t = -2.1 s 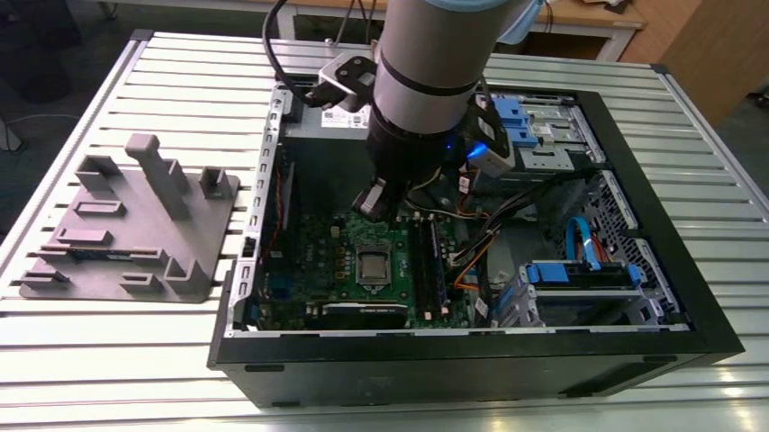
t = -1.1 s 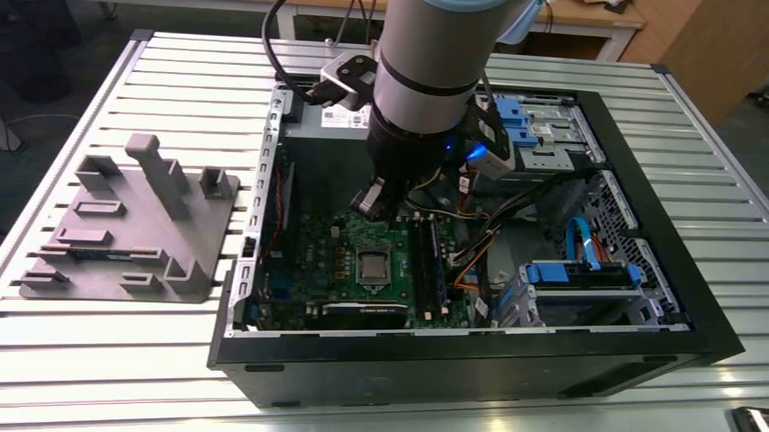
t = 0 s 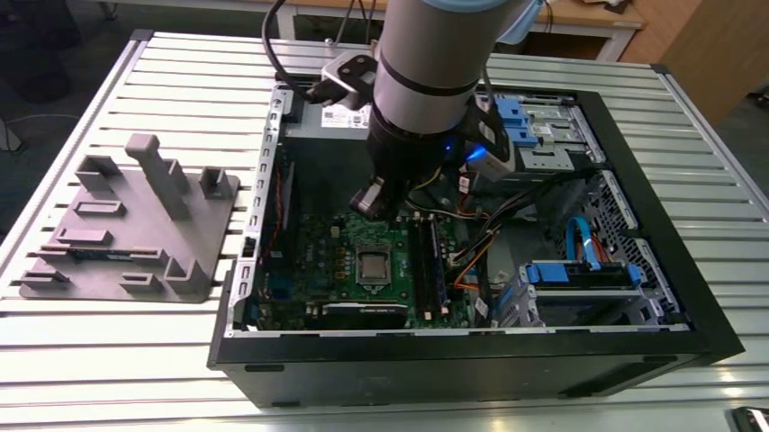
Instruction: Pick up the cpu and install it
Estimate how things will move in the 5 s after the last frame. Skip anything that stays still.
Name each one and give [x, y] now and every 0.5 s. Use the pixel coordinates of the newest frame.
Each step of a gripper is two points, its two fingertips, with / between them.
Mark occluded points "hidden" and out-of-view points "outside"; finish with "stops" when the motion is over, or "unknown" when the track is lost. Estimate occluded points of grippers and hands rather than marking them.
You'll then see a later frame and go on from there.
gripper: [390, 221]/[390, 221] [392, 221]/[392, 221] [393, 221]/[393, 221] [394, 221]/[394, 221] [395, 221]/[395, 221] [396, 221]/[396, 221] [396, 221]/[396, 221] [397, 219]/[396, 219] [398, 216]/[398, 216] [401, 213]/[400, 213] [402, 209]/[402, 209]

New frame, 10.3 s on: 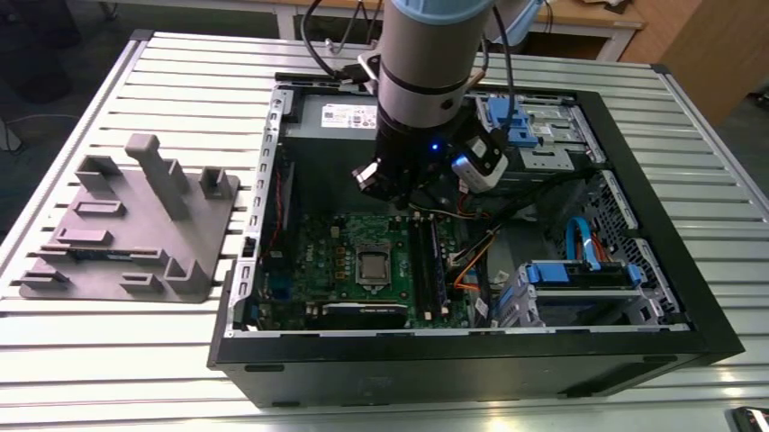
gripper: [404, 208]/[403, 208] [404, 207]/[404, 207] [404, 206]/[403, 206] [403, 205]/[403, 205] [399, 205]/[399, 205] [399, 206]/[399, 206] [399, 210]/[399, 210] [399, 216]/[399, 216] [400, 223]/[400, 223] [401, 229]/[401, 230] [401, 231]/[401, 231]

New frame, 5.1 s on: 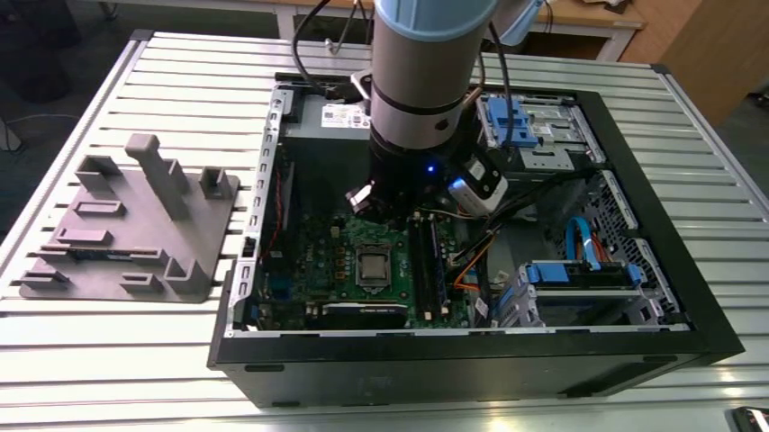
gripper: [401, 231]/[401, 231] [401, 234]/[401, 234] [402, 241]/[401, 241] [402, 246]/[402, 246] [402, 252]/[401, 252] [401, 259]/[401, 259] [401, 268]/[401, 268] [401, 273]/[400, 273] [400, 275]/[400, 275] stops

